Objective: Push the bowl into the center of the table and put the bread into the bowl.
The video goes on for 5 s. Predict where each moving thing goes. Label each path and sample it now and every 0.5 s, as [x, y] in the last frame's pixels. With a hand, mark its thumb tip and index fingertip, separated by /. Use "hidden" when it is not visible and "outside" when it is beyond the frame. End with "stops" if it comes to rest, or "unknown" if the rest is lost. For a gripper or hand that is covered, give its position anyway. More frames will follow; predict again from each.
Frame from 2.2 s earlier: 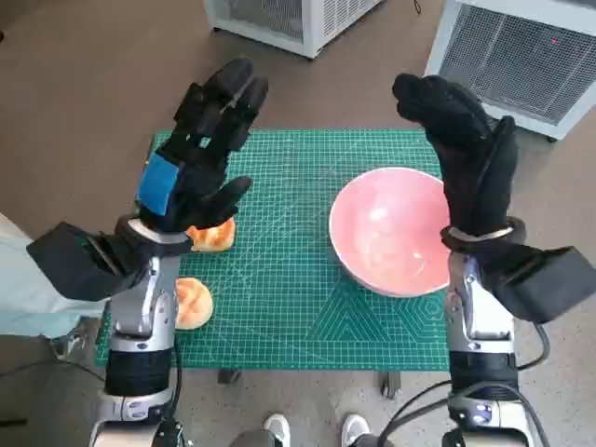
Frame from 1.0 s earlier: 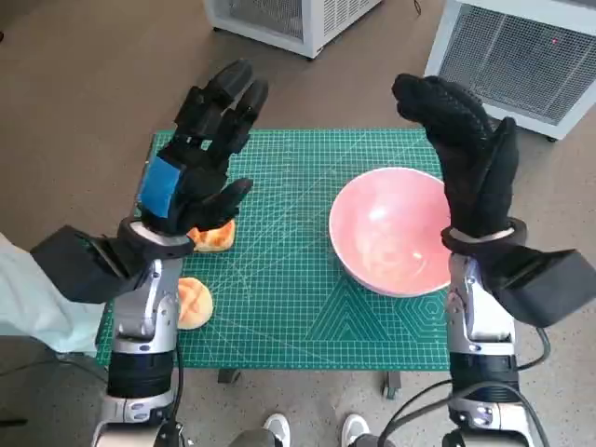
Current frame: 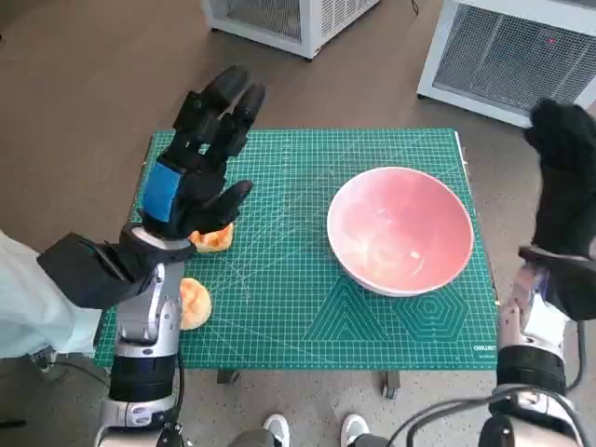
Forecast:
pink bowl: [401, 232] [401, 232] [401, 232] [388, 231] [356, 227] [337, 229] [319, 232] [308, 233] stops
left robot hand: [250, 184]/[260, 88] [244, 185]/[253, 89] [237, 185]/[246, 90] [226, 190]/[233, 94] [208, 200]/[210, 102] [198, 204]/[196, 106] [189, 208]/[182, 110] [194, 202]/[185, 103] [219, 180]/[214, 78] [251, 170]/[256, 56] [258, 186]/[275, 52]
right robot hand: [594, 143]/[561, 108] [564, 162]/[528, 137] [532, 181]/[495, 166] [500, 184]/[461, 176] [467, 164]/[427, 157] [449, 152]/[410, 148] [432, 141]/[392, 139] [432, 121]/[386, 114] [458, 88]/[400, 65] [481, 102]/[404, 66] [495, 109]/[410, 67]

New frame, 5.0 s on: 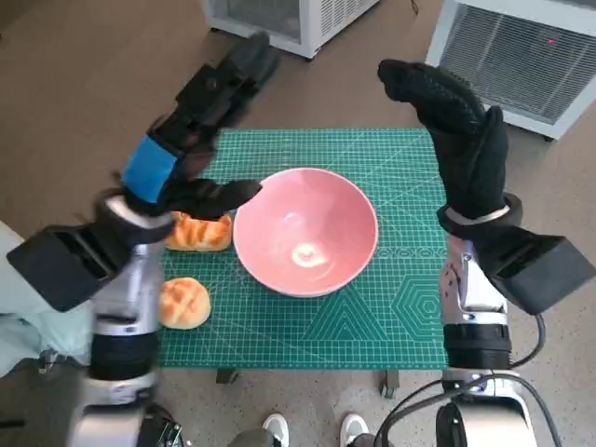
oblong bread roll: [199, 230] [199, 230] [199, 230] [199, 230] [199, 230] [202, 225] [217, 200] [232, 175] [257, 163] [311, 202] [312, 217]
left robot hand: [258, 186]/[275, 52] [197, 197]/[204, 80] [174, 225]/[183, 134] [197, 245]/[212, 171] [204, 249]/[221, 187] [202, 249]/[220, 199] [214, 224]/[238, 172] [227, 200]/[256, 145] [248, 188]/[283, 134] [292, 221]/[336, 177] [291, 230]/[339, 186]
right robot hand: [495, 109]/[410, 67] [509, 105]/[424, 62] [507, 102]/[427, 61] [508, 102]/[427, 63] [512, 99]/[431, 60] [510, 101]/[426, 62] [512, 102]/[428, 62] [514, 103]/[430, 63] [516, 104]/[432, 64] [519, 105]/[434, 64] [524, 105]/[438, 63]

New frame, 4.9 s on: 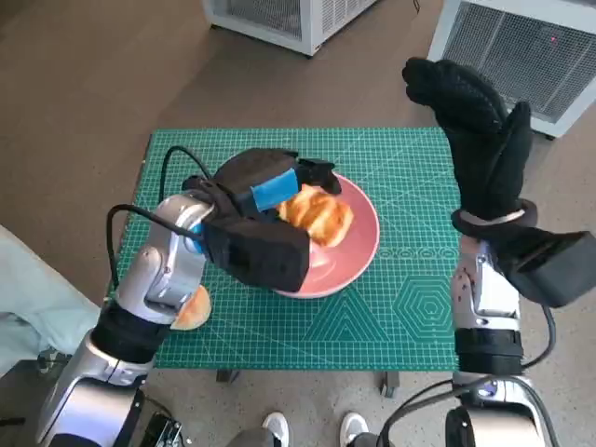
oblong bread roll: [313, 215] [307, 223] [308, 230] stops
round bread bun: [184, 303] [184, 303] [184, 303] [184, 303] [184, 303] [184, 303] [184, 303] [185, 303] [185, 302] [186, 302] [189, 291]
left robot hand: [293, 228]/[338, 190] [280, 237]/[343, 168] [228, 238]/[279, 130] [194, 267]/[241, 157] [166, 302]/[214, 200] [154, 328]/[204, 240] [165, 332]/[210, 269] [173, 326]/[207, 281] [173, 322]/[207, 282] [174, 317]/[208, 284] [177, 306]/[210, 273]
right robot hand: [523, 105]/[438, 63] [525, 105]/[438, 63] [519, 105]/[433, 64] [511, 106]/[426, 65] [502, 106]/[418, 67] [497, 107]/[414, 68] [500, 107]/[416, 67] [502, 107]/[418, 67] [502, 108]/[419, 68] stops

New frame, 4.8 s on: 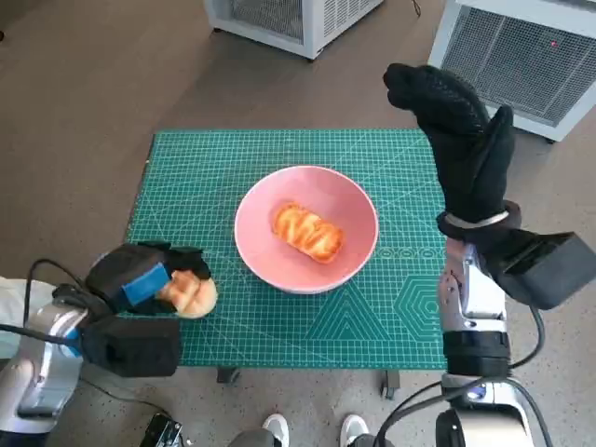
round bread bun: [187, 293] [192, 288] [191, 279] [186, 216] [211, 161] [262, 173] [306, 190] [321, 224] [333, 225] [340, 225] [340, 225]
left robot hand: [175, 308]/[208, 276] [179, 303]/[212, 270] [177, 296]/[211, 260] [171, 238]/[206, 194] [195, 187]/[231, 141] [247, 193]/[284, 156] [289, 203]/[329, 168] [293, 226]/[342, 167] [299, 186]/[319, 80] [295, 159]/[296, 27] [274, 150]/[272, 25]
right robot hand: [506, 109]/[421, 69] [507, 112]/[423, 72] [507, 115]/[425, 75] [506, 115]/[425, 75] [508, 114]/[426, 75] [517, 113]/[434, 73] [525, 112]/[441, 71] [531, 110]/[447, 68] [534, 105]/[448, 62] [532, 97]/[446, 53] [525, 83]/[438, 38]

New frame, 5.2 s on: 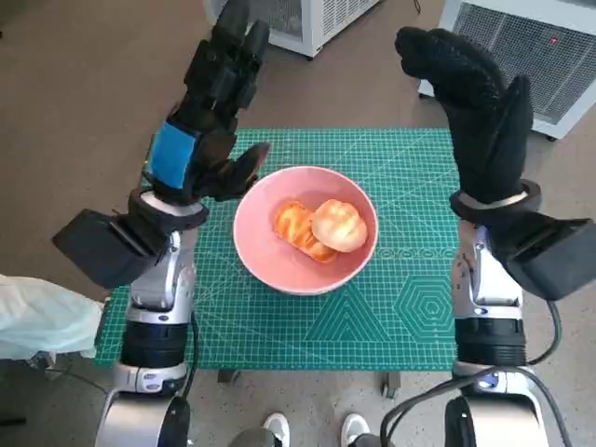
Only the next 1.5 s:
left robot hand: [266, 146]/[263, 24] [264, 157]/[258, 33] [255, 163]/[247, 38] [245, 170]/[227, 38]
right robot hand: [521, 77]/[435, 33] [521, 74]/[434, 30] [520, 72]/[431, 27] [508, 74]/[423, 29]

